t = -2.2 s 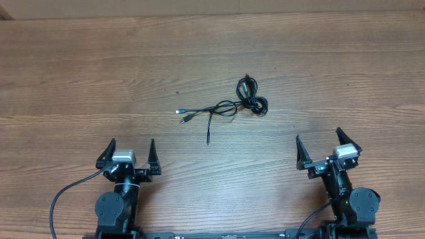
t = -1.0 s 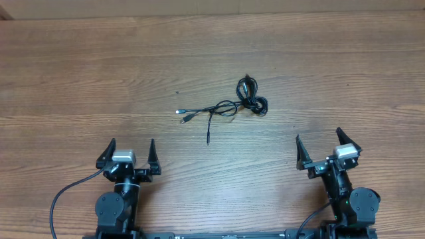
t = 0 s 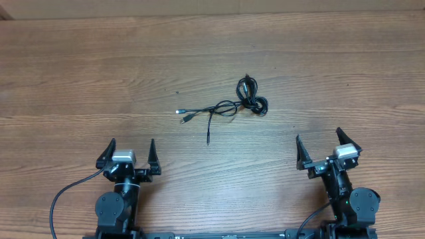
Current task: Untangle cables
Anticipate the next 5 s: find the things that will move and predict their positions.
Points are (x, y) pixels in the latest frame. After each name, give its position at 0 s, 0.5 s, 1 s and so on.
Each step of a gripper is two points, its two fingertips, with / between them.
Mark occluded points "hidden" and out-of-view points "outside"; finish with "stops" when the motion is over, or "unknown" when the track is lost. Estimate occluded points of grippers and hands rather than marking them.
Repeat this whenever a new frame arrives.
robot's left gripper: (117, 140)/(152, 140) (117, 140)/(152, 140) (117, 140)/(152, 140) (118, 140)/(154, 141) (121, 142)/(156, 143) (120, 145)/(156, 148) (122, 143)/(158, 146) (129, 137)/(162, 140) (139, 134)/(171, 140) (144, 131)/(175, 136) (144, 131)/(175, 136)

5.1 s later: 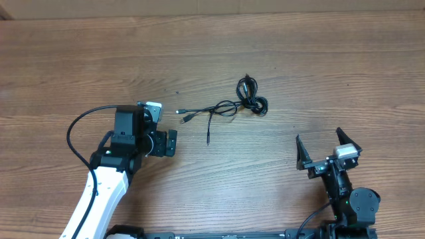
robot's left gripper: (144, 131)/(175, 136) (144, 131)/(175, 136) (144, 131)/(175, 136) (144, 131)/(175, 136) (144, 130)/(175, 136) (139, 106)/(172, 114) (174, 99)/(203, 114) (206, 91)/(233, 111) (228, 89)/(255, 106) (235, 95)/(262, 113) (233, 103)/(263, 111)

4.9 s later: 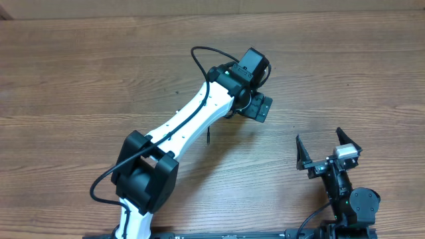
tangled black cables: (236, 104) (236, 104) (236, 104) (236, 106) (236, 108) (241, 121) (246, 136) (255, 129) (259, 119) (261, 112) (263, 108)
robot's left gripper: (233, 103)/(263, 113) (231, 104)/(259, 117) (225, 98)/(248, 116) (235, 108)/(236, 109) (230, 113)/(231, 113) (239, 112)/(239, 112) (249, 138)/(249, 138) (258, 129)/(258, 129) (263, 119)/(263, 120) (255, 113)/(255, 113) (248, 108)/(248, 108)
robot's right gripper: (299, 138)/(335, 129) (299, 138)/(335, 129) (299, 138)/(335, 129) (299, 138)/(335, 129) (299, 138)/(335, 129) (299, 138)/(335, 129) (298, 137)/(335, 128) (292, 143)/(325, 129) (299, 138)/(333, 126) (295, 123)/(326, 113) (286, 134)/(310, 120)

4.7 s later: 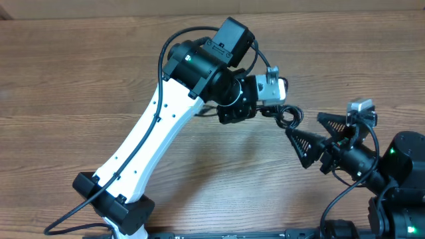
tangled black cables: (262, 108) (263, 108) (266, 120) (259, 136) (257, 142) (253, 112) (248, 114) (251, 121) (256, 125) (259, 121) (256, 120)
robot's left gripper: (254, 112)/(254, 112) (246, 107)/(246, 107) (254, 112)/(254, 113) (248, 137)/(248, 137) (254, 138)/(254, 139) (243, 97)/(243, 97) (242, 110)/(242, 110) (243, 113)/(243, 114) (250, 120)/(250, 120) (253, 114)/(253, 115) (258, 106)/(257, 107)
robot's right gripper: (288, 130)/(316, 116) (286, 139)/(307, 127) (281, 138)/(304, 128) (284, 126)/(307, 117) (282, 131)/(304, 113) (272, 154)/(282, 126) (276, 142)/(287, 122) (282, 121)/(307, 91) (280, 117)/(299, 84) (274, 127)/(281, 101) (273, 136)/(275, 118)

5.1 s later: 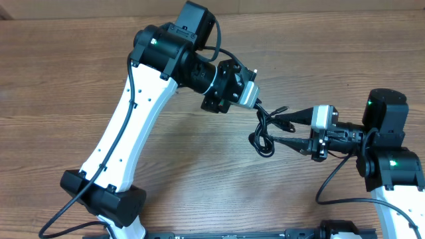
tangled black cables: (256, 120) (255, 107) (254, 108) (249, 108) (263, 110) (268, 112) (265, 116) (246, 106) (252, 102) (252, 105) (246, 103)
robot's left gripper: (258, 105)/(258, 105) (263, 88)/(263, 89) (263, 89)/(263, 89) (258, 98)/(258, 98) (271, 116)/(271, 116) (272, 120)/(272, 120) (261, 113)/(261, 113) (245, 99)/(245, 99) (256, 94)/(256, 94) (260, 96)/(260, 97) (241, 83)/(241, 83)
robot's right gripper: (273, 137)/(275, 119) (273, 139)/(274, 128) (273, 138)/(273, 135) (275, 123)/(275, 123) (282, 102)/(282, 102) (282, 100)/(295, 91) (279, 105)/(304, 93) (278, 107)/(303, 95) (272, 116)/(290, 96) (279, 107)/(280, 105) (279, 108)/(280, 107)

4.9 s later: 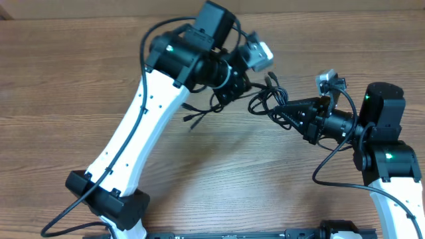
tangled black cables: (247, 104) (241, 102) (238, 102) (236, 100) (235, 100) (241, 101) (248, 104) (241, 104) (239, 103) stops
robot's left gripper: (246, 87)/(247, 87) (224, 80)/(224, 80) (213, 81)/(213, 81) (206, 81)/(207, 81) (207, 80)/(208, 80) (223, 84)/(223, 84) (252, 87)/(252, 87) (228, 86)/(228, 86) (208, 77)/(208, 77) (212, 71)/(212, 71) (251, 72)/(251, 72)
robot's right gripper: (279, 108)/(280, 107) (278, 108)/(279, 107) (277, 106)/(278, 104) (277, 100)/(277, 98) (277, 96)/(278, 95) (279, 95)/(279, 94) (273, 96)/(273, 96) (271, 95)/(272, 95) (270, 97)/(271, 96) (269, 106)/(269, 106) (265, 109)/(265, 108)

